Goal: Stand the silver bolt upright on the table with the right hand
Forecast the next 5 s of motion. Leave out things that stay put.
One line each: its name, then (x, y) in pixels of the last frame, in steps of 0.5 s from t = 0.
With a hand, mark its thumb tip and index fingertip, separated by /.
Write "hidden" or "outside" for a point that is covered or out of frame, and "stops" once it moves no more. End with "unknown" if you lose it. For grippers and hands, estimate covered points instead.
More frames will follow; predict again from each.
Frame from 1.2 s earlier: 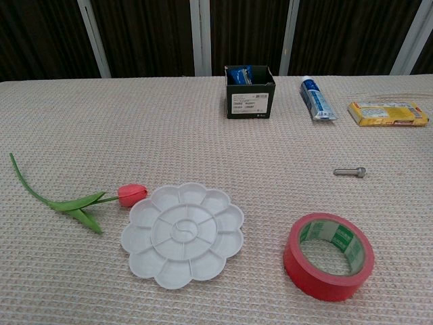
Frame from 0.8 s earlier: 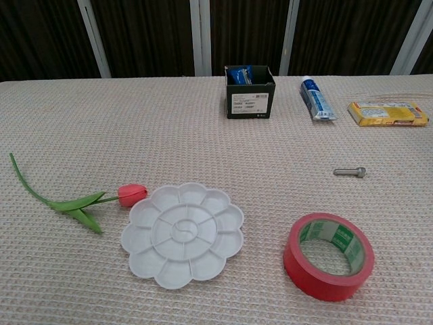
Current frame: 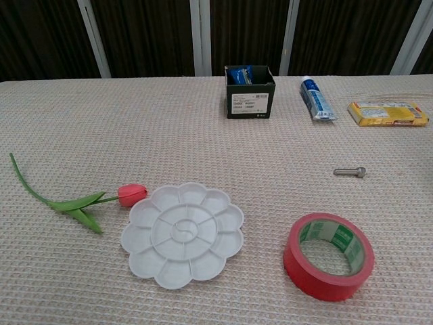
silver bolt: (351, 172) (351, 172) (351, 172) (351, 172) (351, 172) (351, 172) (351, 172) (351, 172) (350, 172) (345, 165) (336, 149)
robot hand: outside (401, 149)/(385, 116) (345, 155)/(339, 134) (346, 168)/(341, 148) (344, 172)/(341, 157) (340, 175)/(340, 163) (339, 176)/(339, 166) (339, 176)/(341, 167) (338, 176)/(341, 168) (335, 167)/(338, 159) (330, 149)/(333, 141)

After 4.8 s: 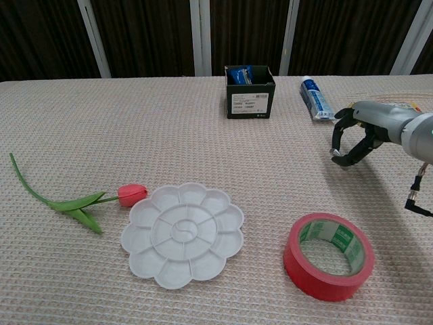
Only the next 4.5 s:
silver bolt: (340, 158) (330, 135) (335, 148) (338, 152) (341, 157) (342, 158) stops
robot hand: (333, 159)/(335, 151) (325, 133)/(329, 125) (331, 145)/(335, 137) (334, 149)/(338, 142) (337, 154)/(342, 146) (339, 155)/(342, 148) (344, 158)/(339, 147) (402, 126)/(388, 98) outside outside

